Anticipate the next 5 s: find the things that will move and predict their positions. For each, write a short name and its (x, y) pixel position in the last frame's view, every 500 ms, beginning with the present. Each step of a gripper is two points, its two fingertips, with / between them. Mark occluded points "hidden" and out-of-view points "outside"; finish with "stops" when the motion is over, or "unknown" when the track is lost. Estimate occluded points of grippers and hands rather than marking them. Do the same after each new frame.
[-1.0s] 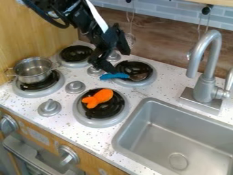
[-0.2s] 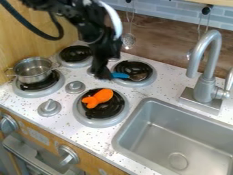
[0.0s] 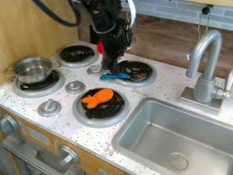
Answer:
black robot gripper: (112, 73)/(113, 63) (120, 91)/(119, 77) (110, 96)/(111, 82) (109, 96)/(110, 82) (117, 102)/(116, 87) (121, 101)/(119, 87) (120, 95)/(121, 83) (113, 92)/(120, 79) (101, 97)/(110, 83) (93, 104)/(100, 90) (87, 109)/(92, 96)

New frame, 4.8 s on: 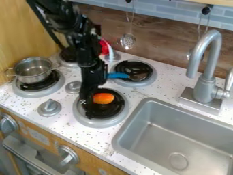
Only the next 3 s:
orange toy fish: (98, 98) (100, 96) (114, 81) (128, 84) (141, 87) (152, 88) (153, 90)
black robot gripper: (87, 108)/(94, 94) (89, 105)/(93, 94) (104, 88)/(108, 79) (118, 90)/(122, 81) (131, 94)/(135, 85) (143, 94)/(148, 85) (143, 95)/(152, 84)

